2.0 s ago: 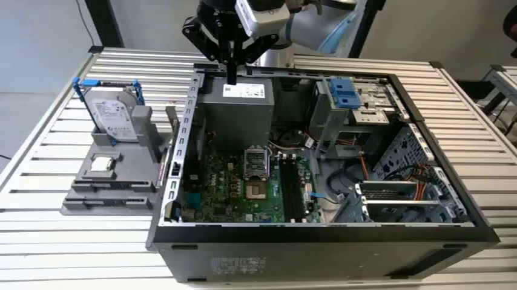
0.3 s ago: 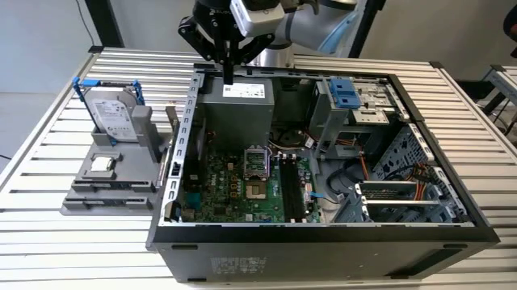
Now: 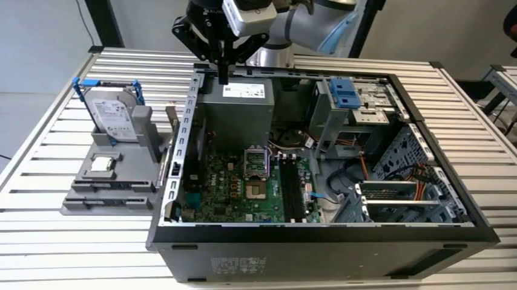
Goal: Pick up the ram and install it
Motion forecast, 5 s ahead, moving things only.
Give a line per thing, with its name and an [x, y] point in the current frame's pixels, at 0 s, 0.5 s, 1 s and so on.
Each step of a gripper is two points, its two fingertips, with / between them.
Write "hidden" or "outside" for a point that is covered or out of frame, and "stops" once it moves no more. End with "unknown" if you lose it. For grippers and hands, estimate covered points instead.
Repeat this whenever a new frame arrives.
gripper: [226, 81]/[226, 81] [221, 81]/[221, 81] [216, 80]/[216, 80] [212, 80]/[212, 80] [208, 80]/[208, 80] [202, 80]/[202, 80] [197, 80]/[197, 80] [192, 80]/[192, 80] [187, 79]/[187, 79] [182, 79]/[182, 79] [176, 79]/[176, 79]

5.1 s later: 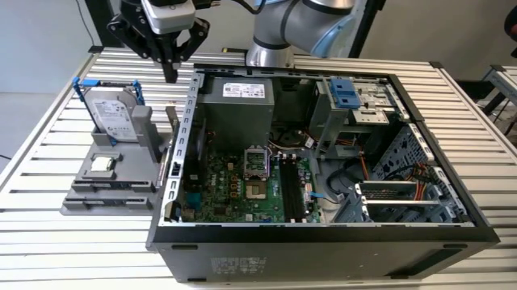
gripper: [175, 79]/[175, 79] [168, 79]/[168, 79] [160, 79]/[160, 79] [152, 78]/[152, 78] [145, 78]/[145, 78] [138, 78]/[138, 78] [132, 78]/[132, 78] [124, 77]/[124, 77] [117, 77]/[117, 77] [109, 77]/[109, 77] [101, 77]/[101, 77]

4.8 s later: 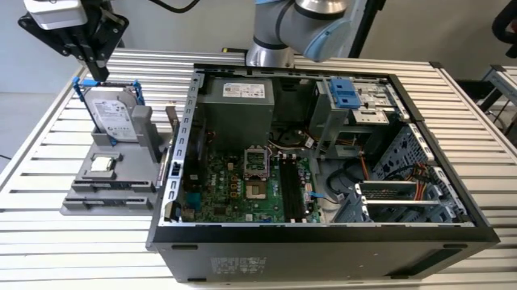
gripper: [104, 77]/[104, 77] [97, 77]/[97, 77] [91, 76]/[91, 76] [86, 76]/[86, 76] [85, 77]/[85, 77] [83, 81]/[83, 81] [80, 85]/[80, 85] [78, 89]/[78, 89] [76, 92]/[76, 92] [72, 98]/[72, 98] [68, 103]/[68, 103]

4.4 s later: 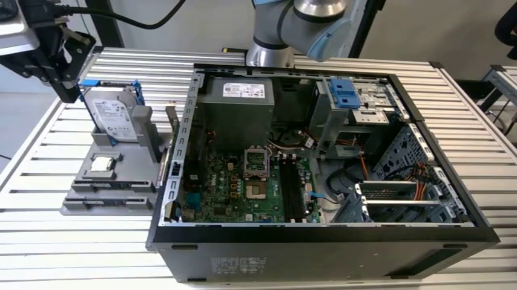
gripper: [73, 97]/[73, 97] [69, 102]/[69, 102] [66, 107]/[66, 107] [63, 112]/[63, 112] [60, 116]/[60, 116] stops

